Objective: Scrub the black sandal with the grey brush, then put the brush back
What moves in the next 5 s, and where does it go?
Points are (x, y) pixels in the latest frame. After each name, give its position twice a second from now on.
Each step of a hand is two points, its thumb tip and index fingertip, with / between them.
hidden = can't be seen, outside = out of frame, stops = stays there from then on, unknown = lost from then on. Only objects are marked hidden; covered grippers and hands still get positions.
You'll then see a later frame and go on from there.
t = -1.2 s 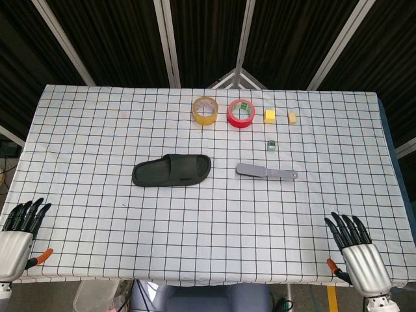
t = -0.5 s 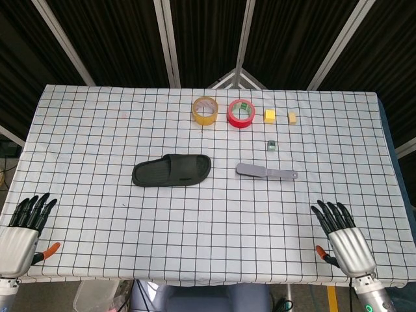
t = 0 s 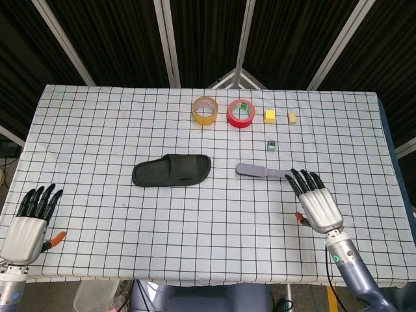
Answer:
grey brush: (266, 172) (266, 172) (266, 172) (266, 172) (266, 172) (264, 172) (251, 171) (232, 169) (215, 168) (203, 171) (198, 171)
left robot hand: (65, 233)/(62, 190) (64, 229)/(62, 188) (62, 227)/(59, 185) (59, 226)/(55, 183) (58, 226)/(54, 183) (69, 222)/(71, 184) (102, 213)/(112, 182) (131, 204)/(144, 177) (139, 199)/(151, 172) (137, 197)/(147, 171) (136, 196)/(145, 171)
right robot hand: (296, 213)/(286, 175) (269, 196)/(257, 165) (261, 187)/(252, 161) (256, 182)/(248, 160) (256, 180)/(249, 160) (255, 179)/(248, 160) (245, 179)/(236, 161) (227, 178)/(218, 159) (209, 179)/(201, 160) (198, 182)/(187, 163) (193, 183)/(182, 165)

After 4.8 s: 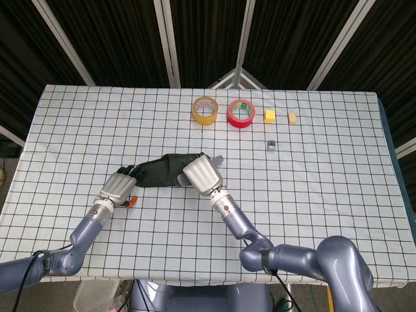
grey brush: (199, 171) (200, 169) (201, 168) (194, 172) (196, 170) (207, 165) (210, 162) (260, 164) (300, 180) (293, 186) (293, 178)
left robot hand: (136, 196)/(145, 172) (136, 196)/(144, 171) (136, 197)/(144, 171) (137, 197)/(146, 171) (136, 198)/(145, 172) (133, 197)/(139, 172) (138, 200)/(141, 165) (100, 207)/(97, 165) (72, 219)/(62, 178) (73, 218)/(62, 177) (70, 224)/(57, 179)
right robot hand: (194, 183)/(183, 164) (194, 181)/(184, 163) (194, 180)/(185, 161) (190, 184)/(179, 165) (192, 182)/(181, 163) (201, 178)/(191, 158) (205, 175)/(196, 155) (256, 177)/(251, 154) (292, 189)/(289, 168) (284, 194)/(275, 169) (296, 197)/(286, 169)

